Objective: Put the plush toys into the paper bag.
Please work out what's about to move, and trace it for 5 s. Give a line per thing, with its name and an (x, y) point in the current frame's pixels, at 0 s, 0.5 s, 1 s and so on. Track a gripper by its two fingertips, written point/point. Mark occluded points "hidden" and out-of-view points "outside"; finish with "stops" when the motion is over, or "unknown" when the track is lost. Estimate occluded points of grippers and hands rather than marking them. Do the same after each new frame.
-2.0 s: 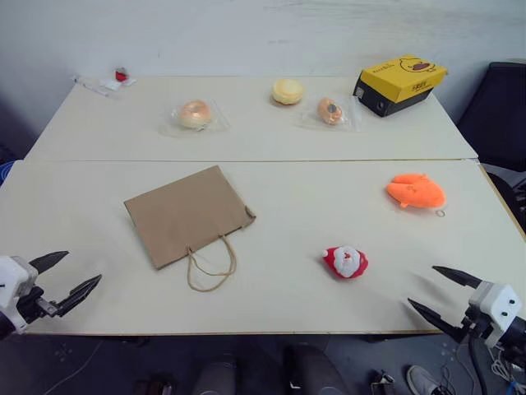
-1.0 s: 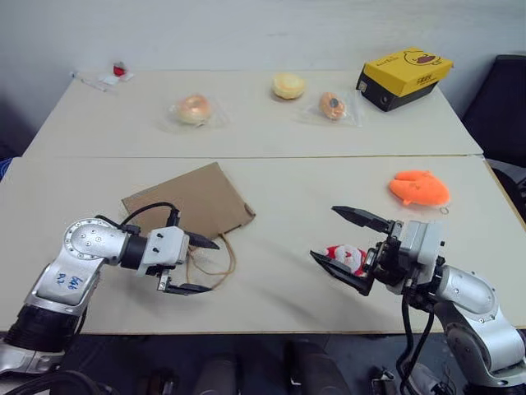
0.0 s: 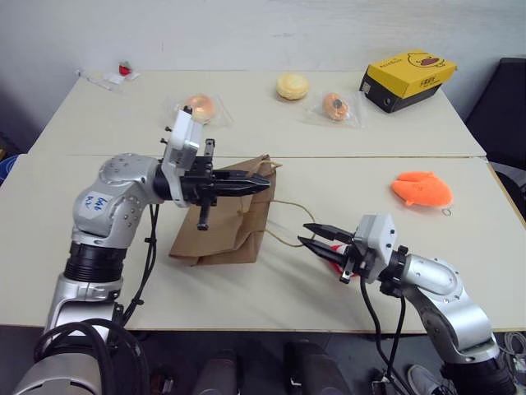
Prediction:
brown paper bag: (227, 216) (234, 223) (237, 224) (236, 222) (235, 218) (230, 215) stops
left gripper: (270, 182)/(270, 185) (290, 197)/(290, 202) (295, 197)/(295, 202) (275, 167)/(275, 171) (247, 145)/(248, 150) (267, 167)/(267, 171) (275, 171)/(275, 175) stops
right gripper: (302, 225)/(298, 238) (282, 219)/(282, 221) (242, 231)/(242, 235) (240, 235)/(240, 239) (247, 237)/(247, 240) (275, 214)/(266, 238) (384, 233)/(371, 260) (495, 285)/(485, 295) (503, 213)/(460, 235) (440, 187)/(416, 216) (431, 182)/(416, 203)

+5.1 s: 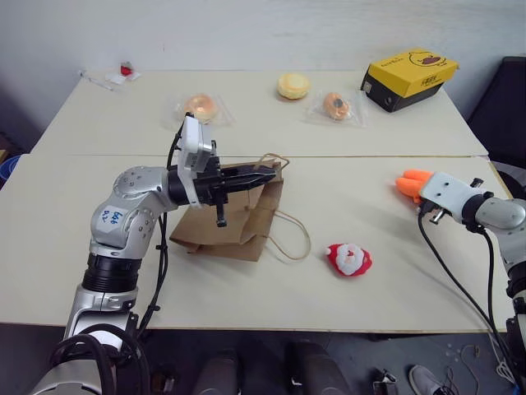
brown paper bag: (229, 214) (225, 214) (221, 215) (216, 216) (213, 220) (210, 227) (205, 228) (216, 225) (222, 226) stops
orange plush fish: (423, 188) (375, 197) (315, 209) (263, 218) (238, 216) (225, 227) (219, 231) (233, 230) (238, 232) stops
left gripper: (275, 170)/(276, 174) (263, 169)/(264, 173) (249, 169)/(250, 173) (241, 170)/(242, 175) (254, 174)/(254, 179) (253, 174)/(253, 179) (251, 174)/(251, 179) (250, 178)/(251, 183) (253, 184)/(253, 189) (262, 188)/(262, 193) (264, 187)/(264, 192)
right gripper: (430, 181)/(416, 200) (380, 194)/(376, 208) (322, 208)/(323, 222) (268, 217)/(275, 230) (235, 208)/(244, 219) (219, 224)/(230, 236) (213, 227)/(224, 245) (280, 188)/(283, 233) (407, 211)/(388, 245) (439, 240)/(413, 269) (354, 241)/(340, 274)

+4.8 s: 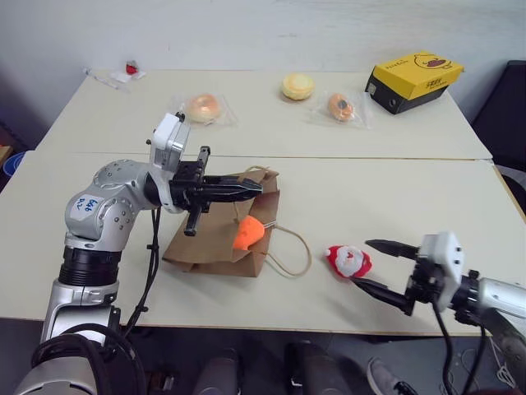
brown paper bag: (224, 227) (222, 228) (220, 230) (218, 234) (214, 235) (219, 233) (223, 231) (227, 230) (224, 230) stops
orange plush fish: (242, 234) (240, 235) (238, 238) (234, 241) (228, 244) (238, 244) (241, 242) stops
Santa plush toy: (347, 260) (340, 252) (308, 213) (244, 216) (240, 217) (244, 218) (247, 218) (250, 218) (247, 217) stops
left gripper: (263, 187)/(263, 192) (265, 187)/(265, 192) (261, 186)/(261, 191) (263, 189)/(263, 194) (261, 192)/(261, 197) (260, 188)/(260, 193) (261, 186)/(261, 191) (262, 184)/(262, 188) (262, 177)/(262, 182) stops
right gripper: (365, 242)/(349, 278) (337, 233)/(325, 260) (306, 200)/(296, 214) (241, 211)/(237, 221) (233, 208)/(226, 225) (276, 202)/(268, 238) (417, 251)/(399, 278) (361, 280)/(349, 299) (301, 276)/(299, 278) (284, 259)/(284, 262) (292, 255)/(291, 258)

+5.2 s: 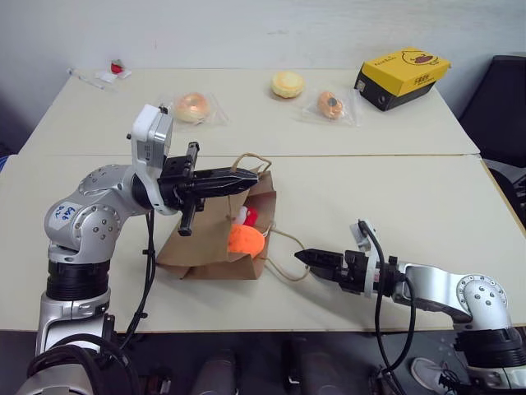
brown paper bag: (219, 230) (220, 230) (235, 224) (275, 200) (286, 185) (280, 185) (284, 186) (284, 186) (284, 186) (279, 184) (275, 182)
orange plush fish: (240, 240) (239, 240) (253, 232) (287, 206) (292, 192) (283, 193) (286, 194) (286, 194) (286, 194) (279, 191) (273, 188)
Santa plush toy: (243, 217) (244, 217) (254, 209) (286, 188) (296, 177) (291, 176) (293, 175) (293, 175) (293, 175) (291, 174) (289, 174)
left gripper: (258, 175)/(258, 180) (257, 175)/(257, 180) (263, 170)/(263, 174) (269, 141)/(271, 146) (264, 122)/(266, 127) (255, 121)/(261, 132) (242, 126)/(257, 153) (222, 155)/(242, 192) (228, 187)/(252, 223) (241, 189)/(270, 223) (246, 189)/(271, 214)
right gripper: (295, 253)/(294, 256) (279, 252)/(279, 255) (296, 214)/(295, 217) (340, 139)/(338, 143) (349, 114)/(347, 117) (338, 138)/(336, 141) (348, 174)/(345, 179) (353, 209)/(346, 220) (309, 229)/(306, 235) (275, 226)/(275, 229) (263, 225)/(262, 228)

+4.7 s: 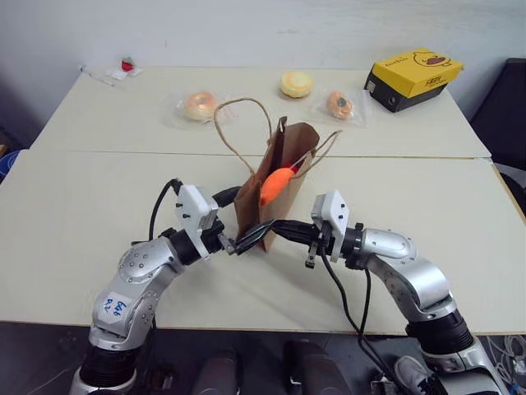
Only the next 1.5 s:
brown paper bag: (275, 182) (275, 182) (278, 204) (321, 245)
orange plush fish: (275, 188) (271, 188) (265, 204) (301, 245)
left gripper: (245, 187)/(275, 221) (247, 191)/(268, 209) (237, 197)/(241, 200) (275, 222)/(277, 228)
right gripper: (269, 223)/(268, 226) (259, 227)/(258, 230) (300, 243)/(299, 246) (394, 253)/(392, 255)

